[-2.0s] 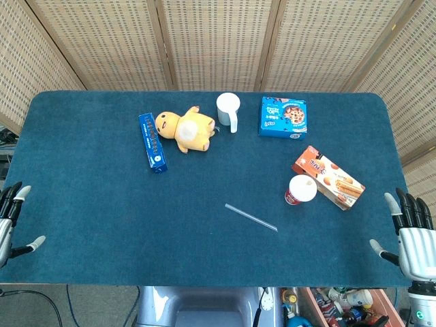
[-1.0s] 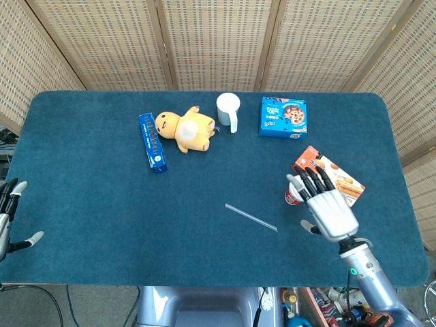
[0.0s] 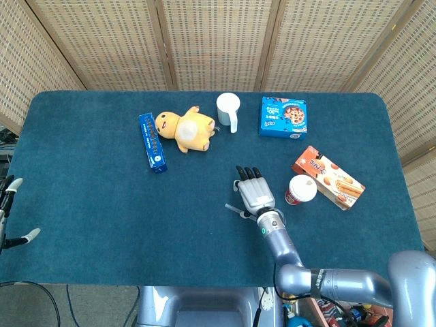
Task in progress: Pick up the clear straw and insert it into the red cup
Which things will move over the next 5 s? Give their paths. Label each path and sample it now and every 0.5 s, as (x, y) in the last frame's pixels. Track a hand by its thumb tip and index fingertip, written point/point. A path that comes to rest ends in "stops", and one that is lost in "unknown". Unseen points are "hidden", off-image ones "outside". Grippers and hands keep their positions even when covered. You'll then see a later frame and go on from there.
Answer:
clear straw: (251, 217) (251, 217) (251, 217) (251, 218) (251, 219) (250, 218) (248, 217) (224, 204) (230, 174) (264, 153) (298, 160)
right robot hand: (241, 213)/(235, 189) (238, 215)/(238, 196) (229, 213)/(230, 200) (229, 214)/(230, 205) (233, 214)/(233, 206) (236, 217)/(236, 210) (234, 218)/(234, 213) (212, 205)/(212, 199) (218, 172)/(218, 166) (258, 150)/(259, 143) (293, 153)/(294, 148)

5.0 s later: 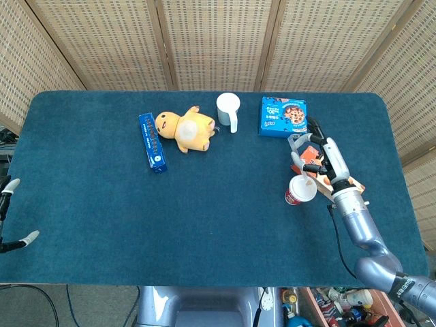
clear straw: (298, 160) (303, 162) (303, 163) (301, 163) (299, 163) (301, 164) (301, 164) (302, 165) (302, 166) (306, 169) (305, 177)
right robot hand: (293, 153)/(294, 148) (298, 156)/(299, 151) (298, 157)/(300, 151) (296, 158)/(298, 152) (293, 158)/(296, 152) (296, 158)/(298, 152) (296, 158)/(298, 153) (297, 159)/(299, 153) (300, 161)/(302, 155) (304, 163)/(306, 157) (303, 170)/(305, 165)

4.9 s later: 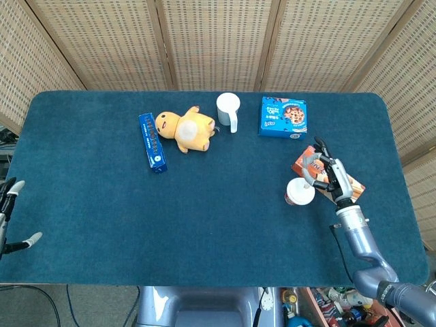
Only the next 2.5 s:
right robot hand: (303, 170)/(305, 164) (304, 172)/(306, 168) (302, 174)/(305, 169) (300, 180)/(302, 159) (299, 190)/(306, 154) (307, 203)/(313, 155)

